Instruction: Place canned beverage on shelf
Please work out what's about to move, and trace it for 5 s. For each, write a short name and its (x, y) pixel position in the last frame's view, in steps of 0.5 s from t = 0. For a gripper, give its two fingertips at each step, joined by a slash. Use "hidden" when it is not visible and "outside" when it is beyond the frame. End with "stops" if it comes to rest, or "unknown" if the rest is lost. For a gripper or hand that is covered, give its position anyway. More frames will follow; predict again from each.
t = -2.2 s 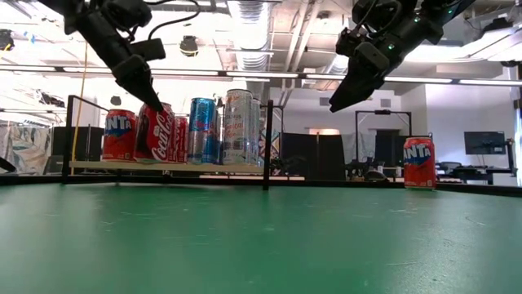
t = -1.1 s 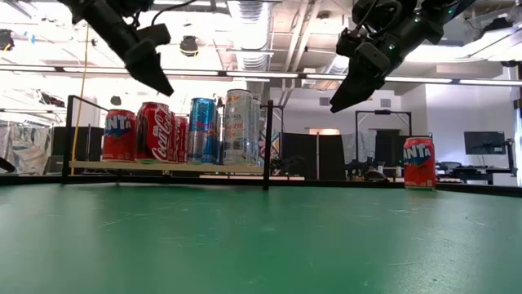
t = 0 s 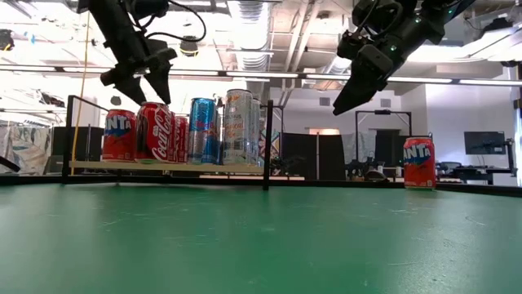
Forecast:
robot's left gripper: (151, 108)/(170, 104) (154, 113)/(168, 111) (152, 113)/(162, 114) (156, 115)/(159, 115) (153, 117)/(155, 117) (153, 116)/(156, 117) (158, 107)/(161, 109) (161, 103)/(165, 104) (145, 95)/(163, 90) (142, 91)/(162, 89) (146, 92)/(167, 93)

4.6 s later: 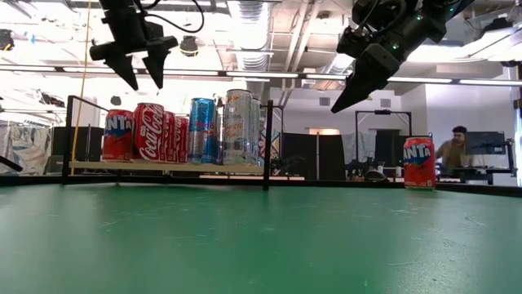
robot's left gripper: (141, 89)/(162, 89) (146, 93)/(167, 95) (144, 107)/(166, 109) (148, 108)/(164, 109) (148, 109)/(161, 111) (151, 111)/(161, 113) (148, 101)/(159, 102) (152, 116)/(161, 116) (147, 112)/(156, 111) stops

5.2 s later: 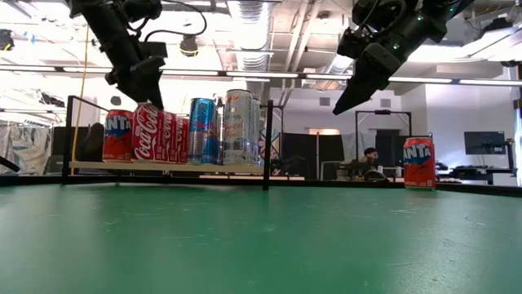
red Fanta can: (419, 163) (419, 163) (419, 163) (419, 163) (414, 163) (405, 163) (400, 163) (395, 163) (392, 164) (394, 164) (412, 169)
robot's left gripper: (150, 109)/(162, 110) (163, 74)/(175, 72) (171, 67)/(180, 63) (177, 65)/(183, 60) stops
robot's right gripper: (335, 107)/(333, 114) (335, 103)/(338, 108) (376, 113)/(400, 113) (393, 129)/(423, 126) (409, 151)/(439, 141) (393, 163)/(421, 155) (382, 165)/(404, 162) (376, 145)/(395, 145) (372, 125)/(393, 122) (371, 148)/(393, 146) (367, 152)/(389, 151)

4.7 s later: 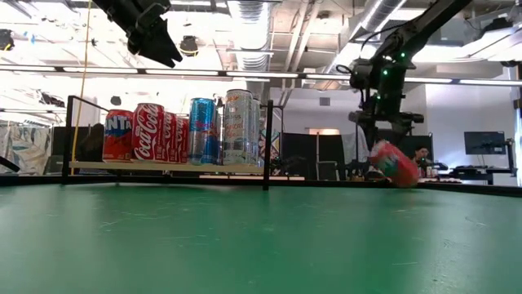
red Fanta can: (395, 164) (424, 172) (442, 176) (442, 176) (442, 176) (442, 176) (442, 176) (412, 155) (369, 136) (273, 131) (195, 131)
robot's left gripper: (176, 65)/(183, 61) (175, 66)/(182, 63) (176, 66)/(183, 61) (180, 65)/(186, 59) (180, 65)/(186, 59) (180, 65)/(186, 59) (180, 65)/(186, 59) (180, 65)/(186, 59) (185, 61)/(190, 53) (180, 49)/(168, 24) (169, 69)/(153, 44)
robot's right gripper: (368, 151)/(390, 151) (379, 154)/(402, 150) (397, 154)/(410, 149) (422, 138)/(398, 133) (413, 133)/(392, 123) (437, 145)/(406, 142) (458, 163)/(426, 162) (462, 183)/(430, 181) (346, 99)/(331, 109) (229, 57)/(215, 69) (187, 111)/(190, 121)

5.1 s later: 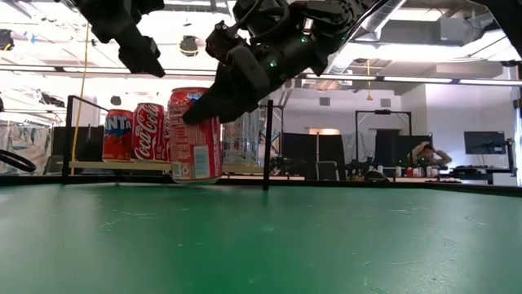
red Fanta can: (195, 136) (175, 144) (164, 146) (162, 146) (166, 146) (160, 146) stops
robot's left gripper: (167, 72)/(152, 50) (168, 69)/(150, 48) (170, 74)/(154, 58) (191, 88)/(164, 80) (192, 107)/(165, 100) (208, 83)/(185, 75) (233, 57)/(218, 45) (236, 65)/(228, 49) (209, 84)/(182, 63) (190, 117)/(157, 101) (182, 146)/(149, 138)
robot's right gripper: (185, 114)/(188, 123) (182, 103)/(188, 117) (224, 62)/(222, 82) (305, 57)/(301, 75) (313, 62)/(309, 80) (313, 63)/(309, 81) (313, 66)/(309, 82) (317, 71)/(311, 85) stops

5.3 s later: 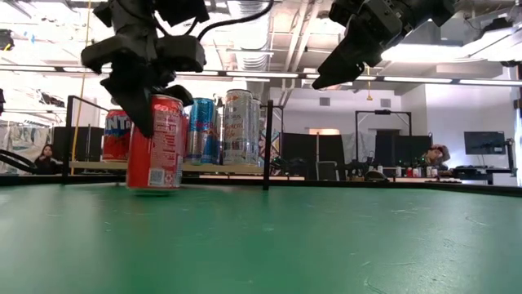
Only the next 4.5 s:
red Fanta can: (156, 144) (167, 130) (173, 137) (179, 147) (189, 142) (193, 140) (191, 147) (187, 149) stops
robot's left gripper: (177, 143)/(157, 136) (168, 130)/(188, 124) (156, 149)/(191, 145) (168, 152)/(201, 147) (191, 134)/(221, 126) (188, 140)/(217, 133) (188, 140)/(218, 133) (200, 130)/(232, 119) (238, 91)/(216, 86) (233, 92)/(207, 83)
robot's right gripper: (318, 72)/(313, 87) (318, 73)/(313, 87) (330, 86)/(318, 94) (340, 92)/(323, 97) (341, 93)/(323, 97) (341, 93)/(322, 97) (341, 93)/(322, 97) (343, 94)/(323, 98) (339, 89)/(325, 99) (335, 87)/(324, 100)

